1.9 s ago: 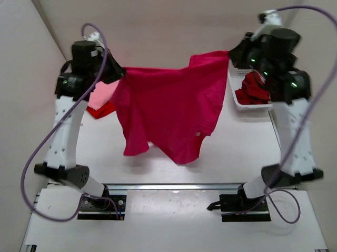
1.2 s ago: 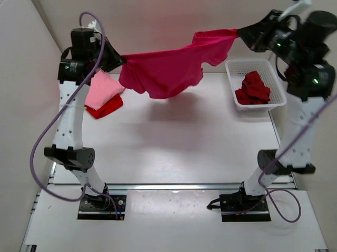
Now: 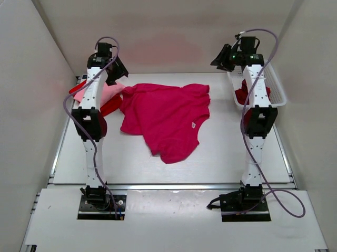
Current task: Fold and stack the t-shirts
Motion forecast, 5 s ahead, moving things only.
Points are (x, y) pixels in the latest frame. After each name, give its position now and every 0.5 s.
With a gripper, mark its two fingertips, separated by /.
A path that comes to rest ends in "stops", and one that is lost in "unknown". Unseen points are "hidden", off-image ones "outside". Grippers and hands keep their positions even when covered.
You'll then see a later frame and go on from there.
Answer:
robot's left gripper: (117, 83)/(128, 76) (126, 114)/(126, 114) (126, 142)/(131, 139) (127, 144)/(131, 140) (124, 140)/(129, 134) (127, 135)/(128, 134) (126, 130)/(126, 130) (118, 140)/(125, 135) (131, 135)/(131, 135) (117, 109)/(117, 109) (126, 139)/(133, 132)
robot's right gripper: (212, 65)/(216, 67) (197, 95)/(197, 95) (197, 158)/(203, 160) (191, 148)/(195, 151) (209, 132)/(209, 132) (200, 143)/(206, 145) (201, 146)/(201, 146) (213, 140)/(216, 142) (209, 146)/(210, 147) (217, 126)/(217, 126) (207, 143)/(210, 145)

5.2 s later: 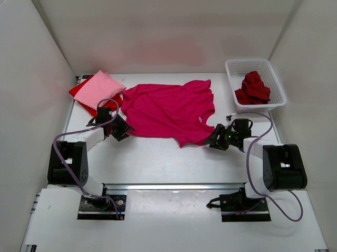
magenta t-shirt: (169, 111) (169, 111) (171, 113) (172, 118) (171, 120) (171, 121) (171, 121) (171, 120) (172, 121) (173, 122) (174, 122)
robot's left gripper: (128, 136)/(134, 129) (130, 130)/(130, 130) (123, 99)/(123, 99) (123, 136)/(123, 136) (118, 147)/(120, 146) (117, 155)/(125, 146) (121, 152)/(123, 148) (120, 144)/(120, 143) (121, 136)/(122, 136) (123, 139)/(123, 138) (126, 140)/(127, 140)
robot's right gripper: (204, 142)/(208, 145) (203, 137)/(203, 137) (221, 118)/(221, 118) (218, 145)/(218, 145) (222, 141)/(222, 141) (222, 146)/(225, 149) (220, 153)/(225, 157) (219, 154)/(223, 157) (217, 153)/(217, 153) (214, 149)/(220, 152) (219, 163)/(223, 166)

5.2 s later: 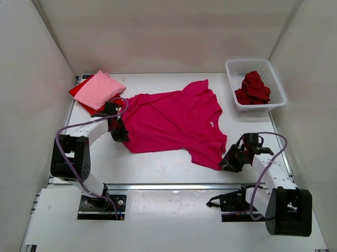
magenta t-shirt: (175, 123) (175, 123) (175, 123) (175, 123) (175, 123) (175, 122) (176, 120) (173, 94) (168, 47) (166, 84) (169, 116)
robot's left gripper: (128, 141)/(129, 140) (129, 143)/(130, 142) (129, 145)/(130, 145) (129, 149)/(130, 148) (130, 146)/(131, 145) (126, 137)/(127, 136) (98, 60)/(98, 59) (115, 62)/(116, 62) (96, 29)/(97, 28) (116, 102)/(117, 101) (119, 146)/(119, 145)
robot's right gripper: (219, 165)/(223, 168) (216, 166)/(219, 169) (218, 168)/(221, 172) (216, 170)/(216, 170) (223, 158)/(223, 158) (230, 139)/(230, 139) (257, 72)/(257, 72) (225, 53)/(225, 53) (264, 6)/(264, 6) (226, 77)/(226, 77) (227, 148)/(227, 148)

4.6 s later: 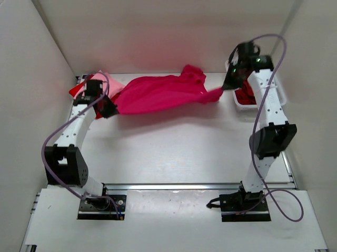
magenta t-shirt: (166, 93) (170, 122) (170, 126) (169, 123) (168, 121) (166, 120) (166, 119) (166, 119) (166, 119) (166, 119) (169, 129)
robot's left gripper: (118, 112)/(119, 111) (118, 153)/(119, 153) (115, 164)/(116, 163) (116, 147)/(117, 146) (115, 137)/(116, 137) (113, 140)/(115, 139) (108, 145)/(114, 140) (113, 155)/(117, 150) (115, 153)/(118, 149) (116, 150)/(116, 150) (115, 157)/(116, 156)
robot's right gripper: (223, 91)/(223, 91) (225, 154)/(225, 154) (231, 158)/(231, 158) (222, 119)/(222, 119) (217, 110)/(217, 110) (211, 106)/(211, 106) (218, 109)/(222, 111) (223, 134)/(226, 137) (220, 130)/(223, 134) (221, 130)/(221, 130) (227, 145)/(227, 145)

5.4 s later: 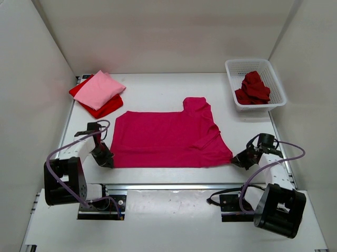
robot's left gripper: (112, 167)/(113, 166) (112, 153)/(119, 150) (135, 148)/(135, 148) (135, 158)/(136, 158) (133, 164)/(134, 164) (133, 164)/(134, 164) (131, 143)/(135, 141) (118, 113)/(127, 107) (122, 119)/(126, 118) (122, 107)/(126, 104) (114, 111)/(126, 102)
robot's right gripper: (231, 161)/(231, 161) (238, 143)/(242, 148) (200, 146)/(200, 146) (204, 151)/(208, 153) (204, 151)/(205, 152) (201, 143)/(201, 143) (193, 132)/(196, 133) (201, 133)/(201, 133) (202, 131)/(203, 132) (202, 134)/(202, 134) (209, 120)/(209, 120)

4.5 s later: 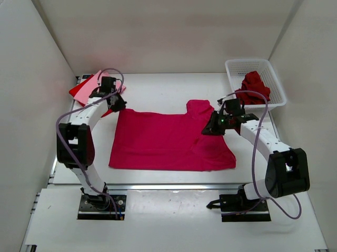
robot's left gripper: (123, 108)/(125, 107) (113, 111)/(126, 101) (128, 111)/(128, 110) (130, 115)/(130, 114) (130, 116)/(131, 116) (131, 114)/(131, 114) (130, 114)/(131, 113) (131, 113)/(131, 112) (131, 112)/(131, 112) stops
robot's right gripper: (202, 133)/(202, 134) (208, 122)/(208, 122) (209, 98)/(209, 98) (206, 97)/(210, 98) (201, 100)/(207, 102) (205, 96)/(205, 96) (209, 86)/(214, 87) (204, 99)/(211, 101) (203, 101)/(208, 103) (209, 101)/(214, 103) (204, 100)/(208, 102)

